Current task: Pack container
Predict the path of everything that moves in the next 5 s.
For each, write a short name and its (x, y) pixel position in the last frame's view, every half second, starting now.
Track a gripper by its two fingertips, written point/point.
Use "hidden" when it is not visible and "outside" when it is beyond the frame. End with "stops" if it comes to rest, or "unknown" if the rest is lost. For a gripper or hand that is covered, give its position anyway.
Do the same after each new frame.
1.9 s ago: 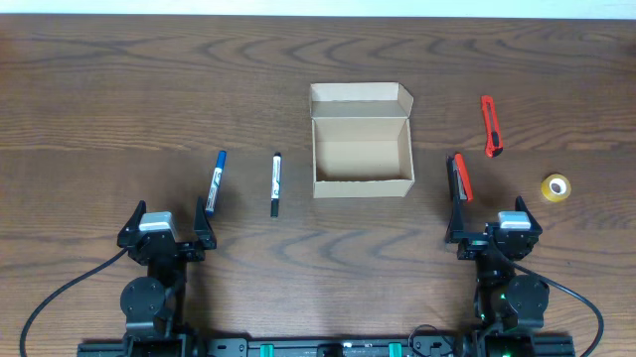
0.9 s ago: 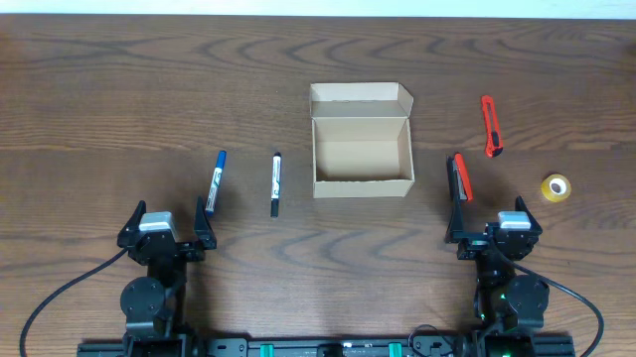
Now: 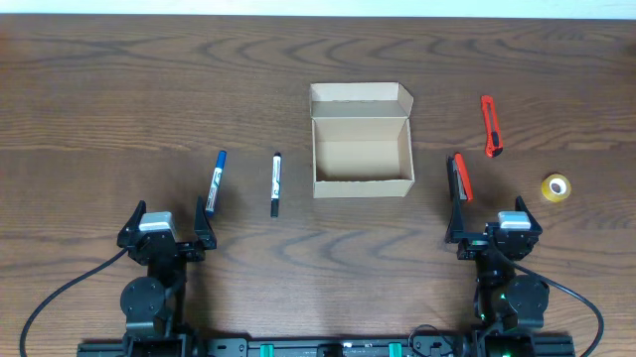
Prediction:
robot's right gripper: (460, 198)/(516, 199) (460, 203)/(518, 202) (475, 198)/(536, 198) (453, 183)/(505, 186) (533, 130)/(594, 146) (575, 135)/outside (583, 176)/(631, 210) (584, 178)/(628, 213) (567, 178)/(608, 211) (571, 183)/(614, 214) (573, 185)/(617, 216)

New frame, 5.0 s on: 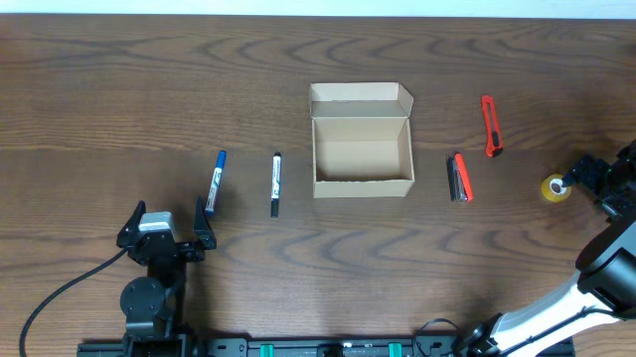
yellow tape roll: (555, 187) (555, 187) (555, 187) (554, 191) (553, 194) (555, 198) (557, 190) (516, 113) (426, 50) (391, 104) (368, 145)
robot's right gripper: (573, 185)/(617, 216) (572, 186)/(616, 217) (568, 190)/(611, 221) (564, 192)/(605, 222) (563, 191)/(605, 222) (569, 205)/(585, 216) (573, 205)/(573, 205) (544, 81)/(544, 81) (412, 56)/(412, 56) (377, 123)/(377, 123) (379, 148)/(379, 148)

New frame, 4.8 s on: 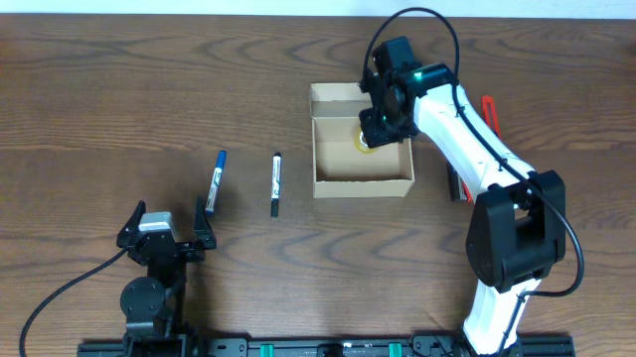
yellow tape roll: (368, 140) (369, 154) (369, 155) (368, 160) stops
robot's right gripper: (378, 139)/(378, 139) (378, 155)/(380, 154) (378, 153)/(379, 153) (375, 160)/(383, 157) (370, 160)/(388, 155) (385, 104)/(393, 102) (535, 75)/(554, 75) (507, 104)/(539, 101) (448, 138)/(474, 133) (454, 165)/(486, 157) (467, 186)/(506, 179)

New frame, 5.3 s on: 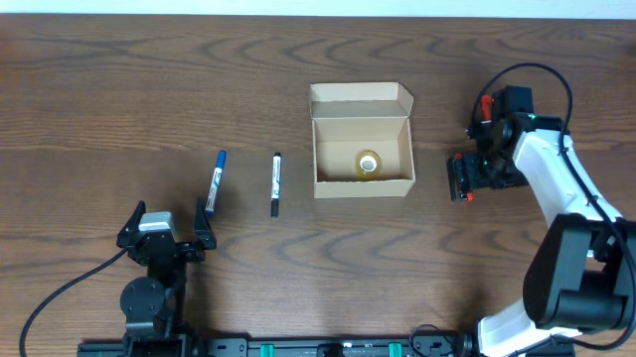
red and black stapler: (459, 178) (459, 178) (459, 178) (459, 178) (458, 178) (457, 178) (458, 151) (461, 116) (415, 85) (349, 107) (352, 128)
robot's right gripper: (467, 188)/(507, 181) (459, 183)/(497, 179) (455, 177)/(494, 177) (445, 183)/(483, 182) (443, 183)/(479, 182) (457, 182)/(466, 182) (461, 181)/(462, 181) (469, 144)/(471, 144) (408, 74)/(409, 74) (356, 117)/(357, 116) (357, 139)/(358, 138)

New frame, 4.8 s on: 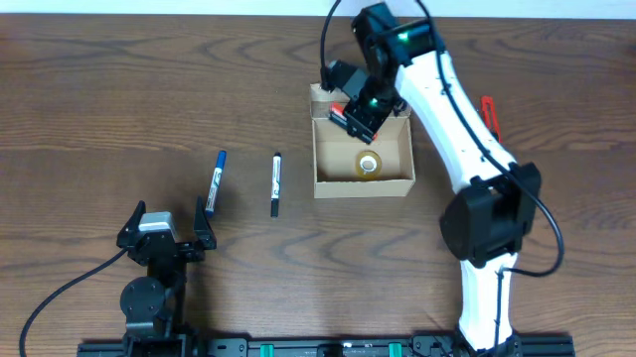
red and black stapler: (353, 122) (351, 139) (351, 154) (352, 163) (354, 167) (355, 168) (348, 164) stops
robot's right gripper: (359, 132)/(359, 132) (354, 142)/(355, 141) (356, 162)/(357, 162) (357, 169)/(358, 168) (355, 172)/(361, 165) (357, 163)/(364, 155) (363, 119)/(374, 108) (441, 76)/(475, 56) (508, 77)/(554, 65) (478, 103)/(514, 91) (486, 110)/(523, 100)

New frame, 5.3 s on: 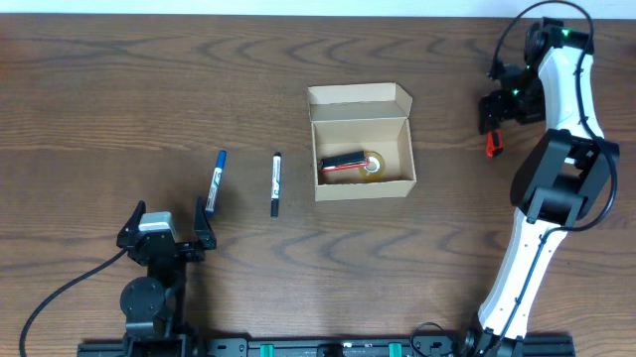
red utility knife: (491, 126) (491, 126) (491, 126) (491, 126) (491, 126) (491, 126) (491, 126) (490, 127) (497, 100) (472, 65) (422, 52)
robot's right gripper: (487, 130)/(523, 122) (487, 131)/(525, 126) (470, 121)/(509, 115) (468, 122)/(506, 116) (474, 129)/(511, 124) (480, 127)/(515, 125) (492, 126)/(501, 125) (496, 125)/(496, 125) (502, 99)/(502, 99) (480, 60)/(481, 60) (391, 73)/(391, 73)

